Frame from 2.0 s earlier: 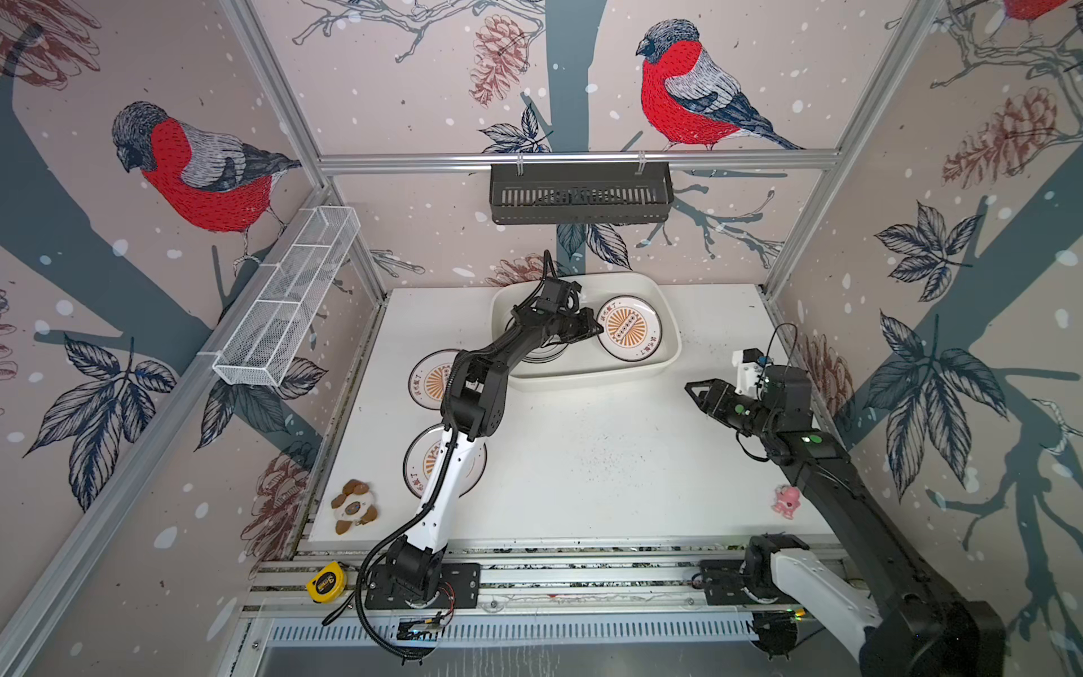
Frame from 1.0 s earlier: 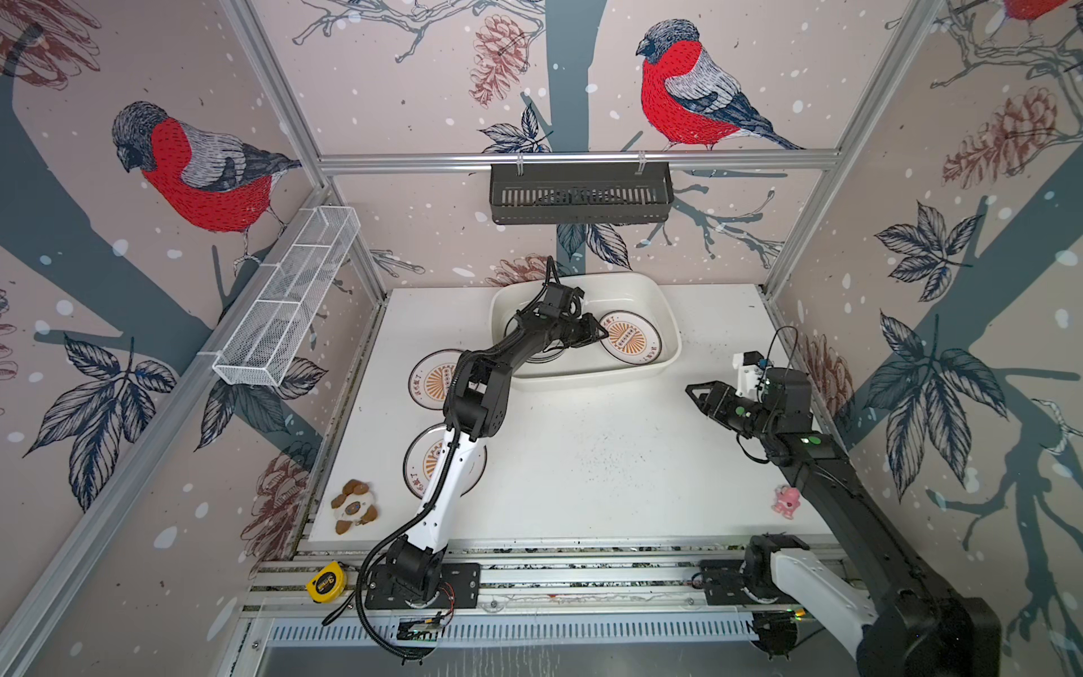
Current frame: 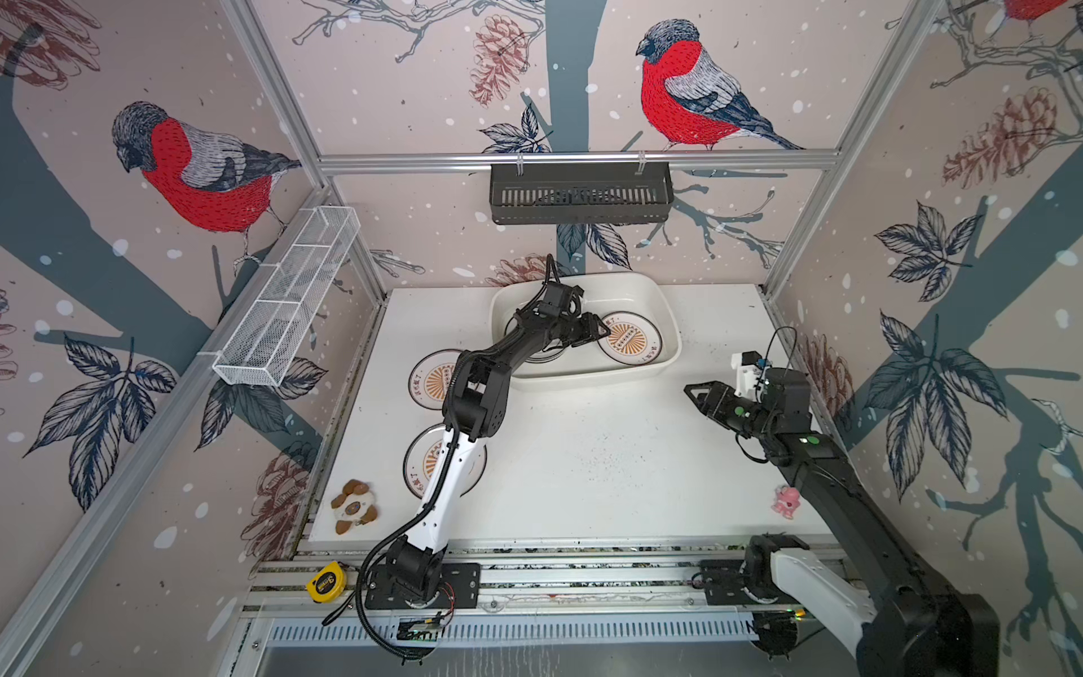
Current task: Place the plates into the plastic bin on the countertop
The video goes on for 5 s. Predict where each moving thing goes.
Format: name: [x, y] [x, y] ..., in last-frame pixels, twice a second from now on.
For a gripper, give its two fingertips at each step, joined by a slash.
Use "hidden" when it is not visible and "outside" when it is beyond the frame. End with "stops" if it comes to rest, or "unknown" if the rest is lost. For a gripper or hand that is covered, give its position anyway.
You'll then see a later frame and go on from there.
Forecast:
robot's left gripper: [597, 336]/[611, 332] [595, 333]/[611, 328] [590, 324]/[610, 319] [558, 331]/[585, 337] [501, 319]/[535, 328] [474, 324]/[515, 335] [430, 332]/[472, 339] [440, 344]/[477, 356] [440, 333]/[479, 344] [439, 316]/[480, 324] [453, 329]/[491, 337]
robot's right gripper: [687, 388]/[697, 395] [687, 387]/[697, 394] [686, 383]/[697, 389] [650, 396]/[662, 398] [635, 403]/[647, 403] [635, 400]/[649, 401] [622, 401]/[636, 401] [597, 412]/[610, 410] [563, 436]/[575, 431] [510, 450]/[523, 445] [491, 448]/[504, 444]

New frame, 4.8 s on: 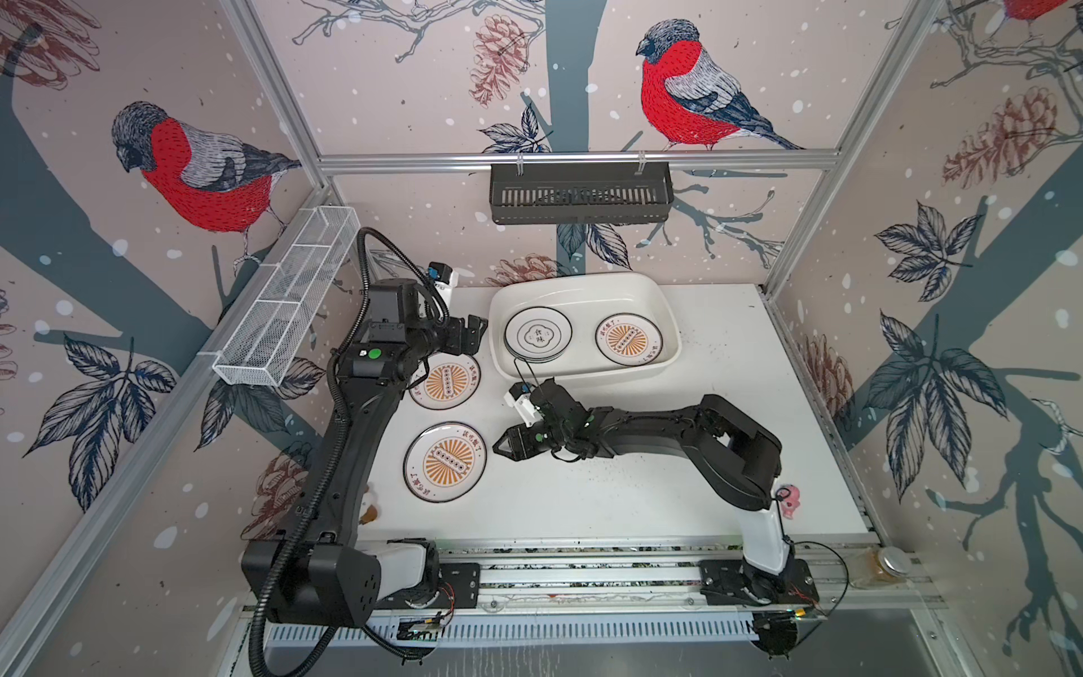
orange sunburst plate: [445, 462] [445, 462] [445, 462] [445, 462] [446, 463] [454, 466] [466, 463] [475, 453] [496, 427] [545, 390] [587, 364]
robot's left gripper: [445, 314]/[486, 323] [457, 334]/[494, 344] [457, 330]/[494, 341] [451, 320]/[490, 327] [446, 309]/[487, 317] [447, 306]/[488, 315] [445, 302]/[487, 310] [439, 300]/[483, 307] [433, 289]/[479, 298] [481, 303]/[519, 317] [517, 316]/[544, 323]
robot's right gripper: [495, 447]/[508, 443] [485, 448]/[497, 445] [478, 450]/[489, 447] [478, 448]/[486, 446] [480, 446]/[484, 445] [486, 445]/[488, 445] [499, 437]/[500, 437] [504, 429]/[505, 428] [524, 405]/[525, 404] [580, 373]/[581, 373] [632, 354]/[633, 354]

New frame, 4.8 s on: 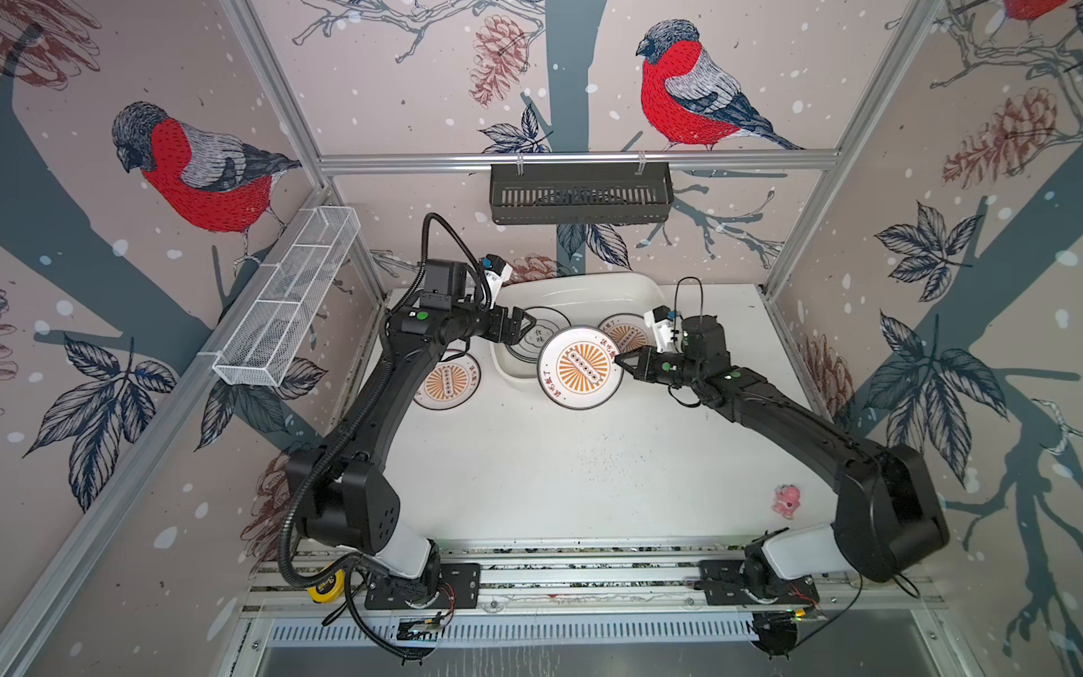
orange sunburst plate: [580, 367] [597, 359] [611, 352] [614, 349] [616, 347] [616, 335] [614, 315] [608, 307] [611, 310] [619, 318] [625, 323]
robot's left gripper: [502, 312]/[534, 322] [538, 321]/[557, 325] [566, 334]/[581, 338] [575, 337]/[581, 338] [579, 339]/[581, 339] [580, 333]/[581, 333] [580, 306]/[581, 306] [576, 301]/[578, 301] [579, 306]/[581, 305] [592, 315]/[594, 314] [597, 319]/[599, 319]
robot's right gripper: [616, 359]/[617, 359] [642, 350]/[643, 350] [648, 347]/[649, 348] [651, 345]/[652, 345] [653, 344]/[654, 344] [649, 342]/[659, 345] [679, 339]/[690, 343] [694, 363]/[706, 368] [696, 372]/[709, 378] stops

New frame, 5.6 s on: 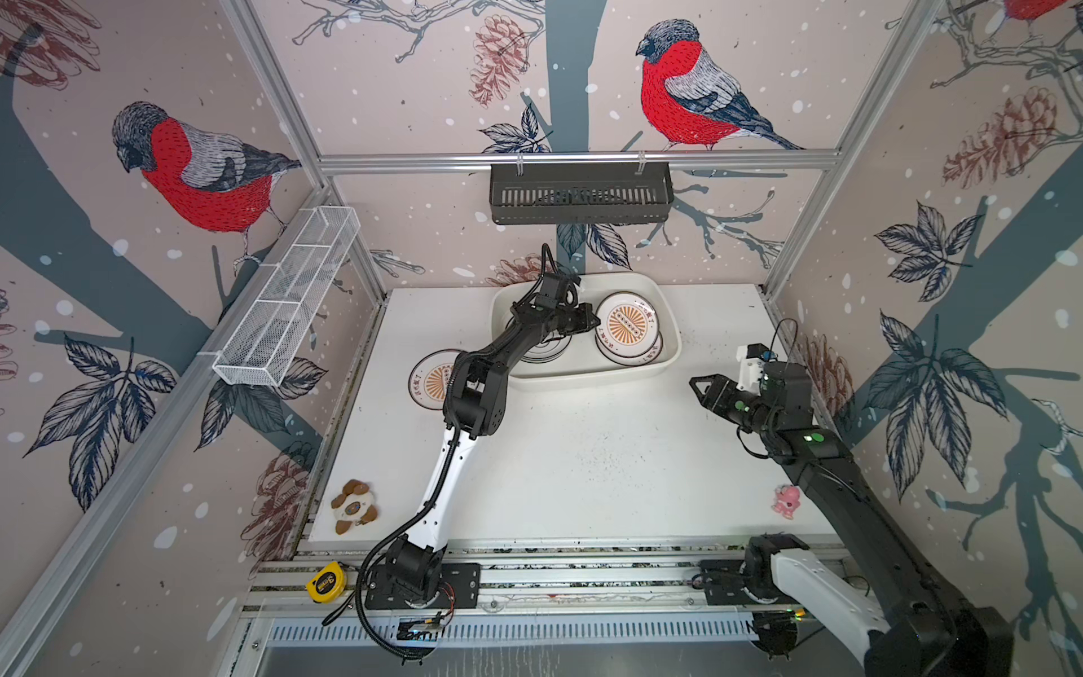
robot's left gripper: [599, 322]/[600, 321] [602, 322]/[605, 321] [600, 326]/[605, 324] [598, 328]/[606, 325] [599, 332]/[610, 329] [598, 332]/[612, 330] [596, 332]/[614, 331] [596, 332]/[616, 331] [583, 311]/[608, 314] [490, 335]/[523, 347] [418, 343]/[451, 349]
robot's right gripper: [692, 380]/[704, 388] [690, 380]/[703, 388] [690, 382]/[702, 389] [689, 381]/[702, 389] [690, 380]/[702, 388] [689, 382]/[702, 389] [690, 383]/[702, 390] [691, 382]/[704, 389] [690, 378]/[703, 384] [651, 386]/[664, 385] [630, 397]/[642, 395]

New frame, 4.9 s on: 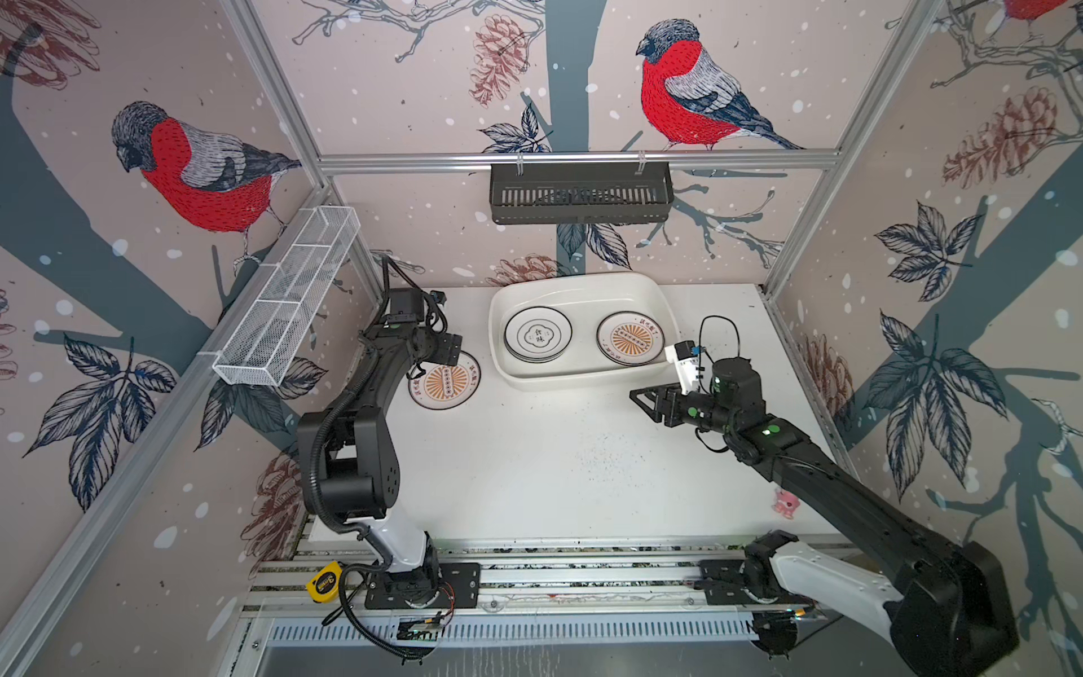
orange sunburst plate: [443, 379] [443, 379] [447, 381] [451, 384] [455, 386] [463, 391] [470, 396] [472, 398] [476, 406] [472, 410] [460, 410]
robot's left gripper: [425, 344]/[458, 351] [417, 342]/[446, 346] [419, 352]/[444, 354] [426, 359]/[447, 362] [432, 372]/[448, 375] [438, 381]/[449, 382] [444, 388]/[450, 387] [445, 392]/[451, 391] [448, 397]/[451, 397] [442, 403]/[444, 402] [432, 393]/[433, 393]

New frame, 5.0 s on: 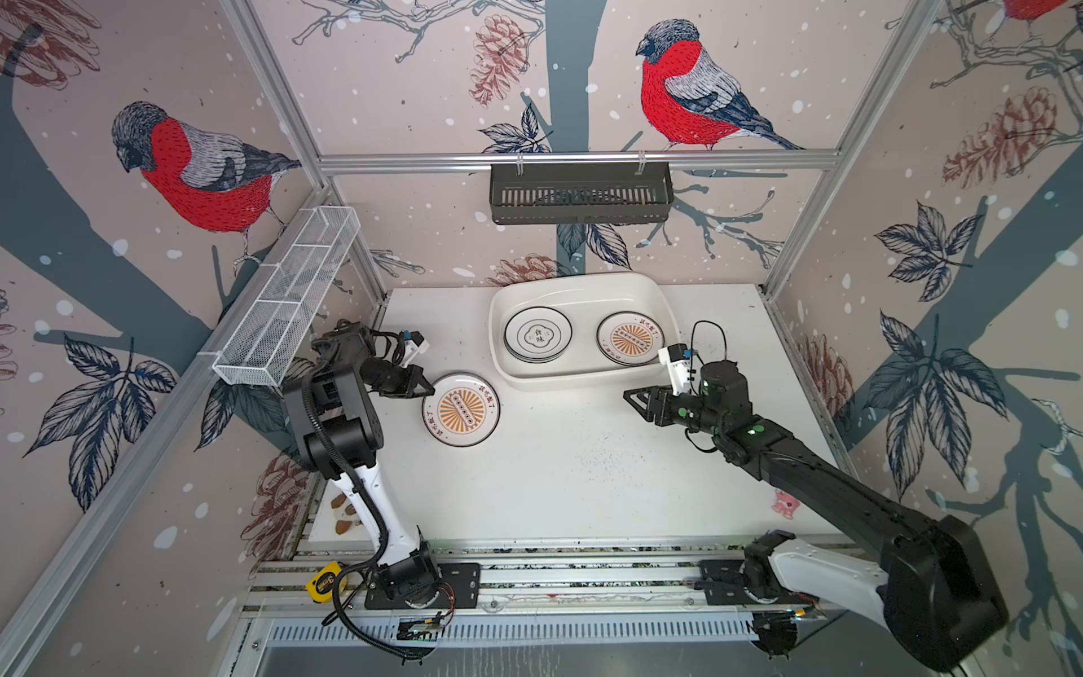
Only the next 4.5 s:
orange sunburst plate: [460, 410] [462, 410] [464, 410] [466, 409] [469, 406] [507, 380] [546, 353] [579, 332] [587, 333] [592, 333]
robot's left gripper: [432, 393]/[433, 393] [433, 393]/[434, 393] [442, 388]/[444, 388] [442, 386]/[444, 387] [447, 378]/[449, 379] [483, 352]/[484, 353] [532, 311]/[534, 312] [547, 309]/[549, 309] [554, 311]/[556, 312] [556, 317]/[562, 320]
robot's right gripper: [625, 394]/[636, 393] [624, 395]/[634, 394] [624, 395]/[634, 394] [623, 392]/[634, 391] [622, 390]/[633, 388] [617, 388]/[628, 386] [618, 384]/[629, 382] [611, 364]/[619, 364] [611, 356]/[613, 356] [615, 356]/[615, 356]

